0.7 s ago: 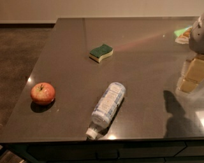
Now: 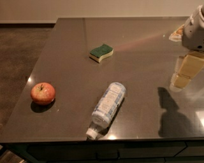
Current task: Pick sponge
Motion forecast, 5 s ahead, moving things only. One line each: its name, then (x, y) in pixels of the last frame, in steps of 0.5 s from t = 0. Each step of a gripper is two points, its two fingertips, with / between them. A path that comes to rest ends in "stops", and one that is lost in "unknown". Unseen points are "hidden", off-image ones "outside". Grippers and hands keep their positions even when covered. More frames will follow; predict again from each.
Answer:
robot gripper: (174, 90)/(170, 39) (154, 79)/(152, 34) (135, 69)/(137, 30) (123, 64)/(125, 30) (114, 62)/(115, 31) (107, 61)/(108, 32) (103, 60)/(104, 34) (103, 61)/(104, 36) (103, 61)/(104, 39) (103, 60)/(103, 44) (103, 57)/(103, 48)

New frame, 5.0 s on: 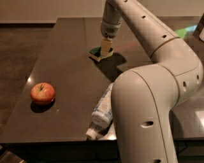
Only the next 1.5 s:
green and yellow sponge: (101, 53) (104, 50) (107, 46) (109, 44)
robot gripper: (103, 57)/(103, 48) (105, 51)/(106, 45) (108, 46)/(109, 42) (111, 43)/(111, 39)

